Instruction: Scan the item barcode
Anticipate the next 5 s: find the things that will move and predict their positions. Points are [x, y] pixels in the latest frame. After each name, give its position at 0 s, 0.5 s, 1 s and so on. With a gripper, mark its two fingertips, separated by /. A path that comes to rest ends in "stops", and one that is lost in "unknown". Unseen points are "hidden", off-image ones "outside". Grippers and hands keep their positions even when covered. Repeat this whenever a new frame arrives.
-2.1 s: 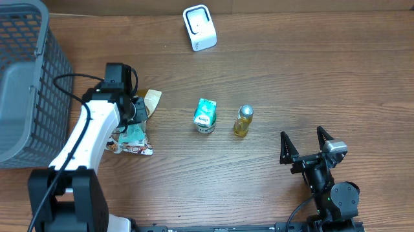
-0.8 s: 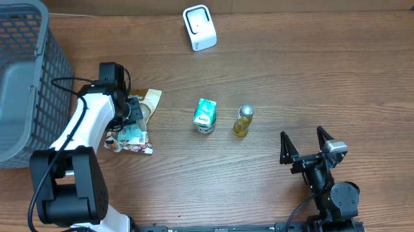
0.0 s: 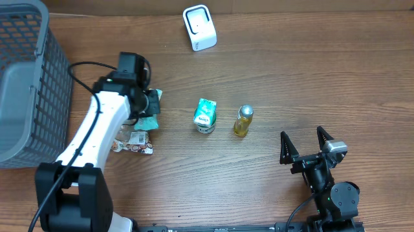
teal wipes packet: [148, 110] [163, 118] [170, 121] stops
robot's left gripper: [150, 109]/[150, 109] [164, 115]/[166, 115] [158, 109]/[167, 108] [143, 126]/[147, 125] [146, 134]/[146, 134] [121, 121]/[121, 121] [112, 126]/[114, 125] [122, 127]/[123, 127] [120, 114]/[120, 114] [87, 108]/[123, 98] [87, 109]/[123, 99]

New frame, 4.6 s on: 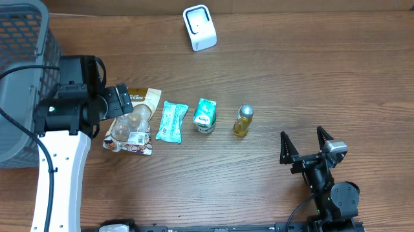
robot's right gripper: [284, 133]/[316, 127] [284, 133]/[316, 127] [284, 133]/[316, 127] [284, 133]/[316, 127] [284, 133]/[316, 127] [284, 133]/[316, 127] [284, 133]/[316, 127] [282, 135]/[310, 128] [299, 136]/[333, 125] [288, 106]/[322, 102] [268, 106]/[297, 108]

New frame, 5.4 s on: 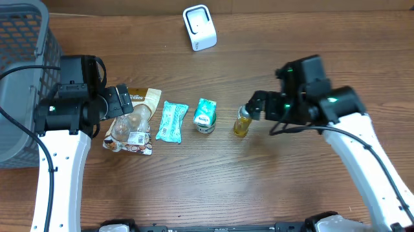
robot's right gripper: [247, 109]/[277, 112] [229, 108]/[260, 106] [229, 112]/[260, 110] [235, 114]/[260, 113] [231, 111]/[262, 110] [234, 112]/[260, 112] [236, 114]/[261, 114] [237, 113]/[257, 113] [237, 112]/[256, 112] [240, 115]/[256, 115] [239, 116]/[255, 116]

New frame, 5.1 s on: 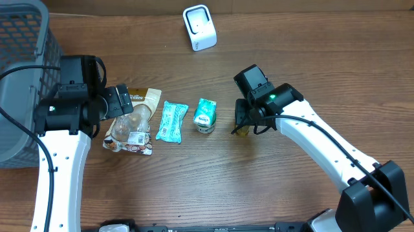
yellow liquid bottle: [243, 121] [243, 121] [244, 121] [245, 113] [229, 107] [212, 118] [210, 121] [212, 121] [231, 110] [258, 73] [244, 33]
robot's right gripper: [240, 116]/[255, 116] [238, 116]/[256, 117] [240, 118]/[254, 118] [253, 111]/[260, 112] [239, 103]/[244, 102] [228, 112]/[230, 111] [229, 115]/[231, 115] [229, 117]/[231, 117] [240, 108]/[244, 107] [273, 72]/[280, 73] [235, 36]/[243, 34]

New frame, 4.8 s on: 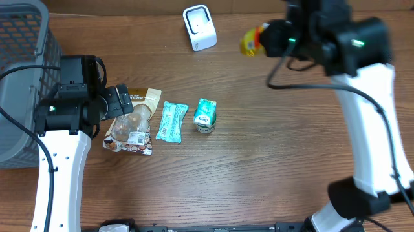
yellow liquid bottle: [257, 40] [226, 23] [200, 9] [197, 7] [199, 5] [205, 6] [208, 7] [211, 8] hidden [292, 76] [293, 94]
robot's right gripper: [262, 38]/[270, 38] [213, 30]/[220, 26] [193, 18]/[197, 12] [191, 7]/[195, 2] [200, 11]/[204, 6] [200, 16]/[205, 11] [200, 16]/[204, 11] [211, 17]/[216, 12] [269, 34]/[277, 32] [296, 75]/[303, 76] [292, 85]/[298, 86]

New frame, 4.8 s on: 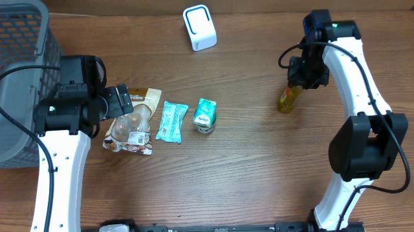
small Kleenex tissue pack: [205, 112] [205, 112] [205, 112] [205, 112] [205, 112] [205, 112] [205, 112] [205, 112] [206, 113] [215, 113] [226, 113]
robot's right gripper: [292, 85]/[299, 86] [290, 84]/[305, 87] [289, 73]/[312, 77] [254, 65]/[284, 71] [231, 90]/[254, 93] [213, 103]/[226, 104] [207, 112]/[218, 113] [206, 112]/[216, 113] [211, 114]/[212, 114] [219, 111]/[220, 111] [232, 112]/[232, 112]

